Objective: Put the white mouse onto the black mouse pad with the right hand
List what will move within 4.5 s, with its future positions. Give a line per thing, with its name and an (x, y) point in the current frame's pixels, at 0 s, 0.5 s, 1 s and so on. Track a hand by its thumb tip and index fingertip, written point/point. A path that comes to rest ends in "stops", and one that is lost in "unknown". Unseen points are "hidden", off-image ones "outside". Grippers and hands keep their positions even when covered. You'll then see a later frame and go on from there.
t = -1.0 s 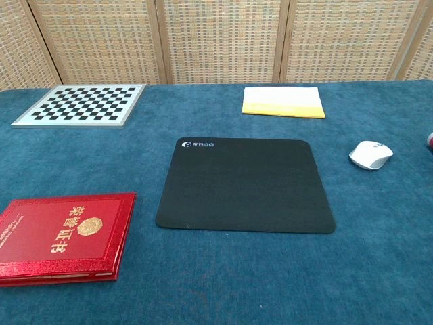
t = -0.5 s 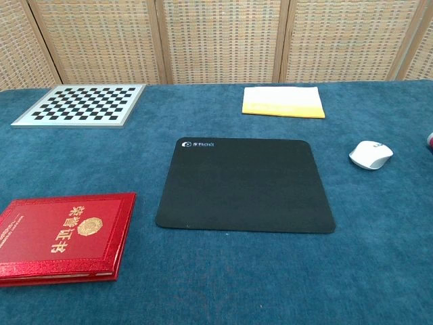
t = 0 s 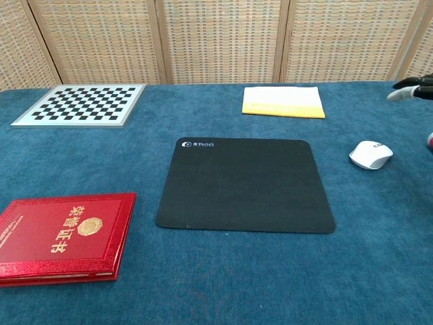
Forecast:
white computer mouse: (371, 155) (371, 155) (367, 152) (357, 145) (299, 139) (243, 167) (228, 177) stops
right robot hand: (432, 131)/(388, 98) (400, 156)/(349, 122) (380, 163)/(334, 135) (371, 152)/(337, 135) (317, 144)/(280, 133) (260, 166)/(221, 165) (249, 169)/(206, 168) (270, 136)/(206, 127) (432, 58)/(385, 37) outside

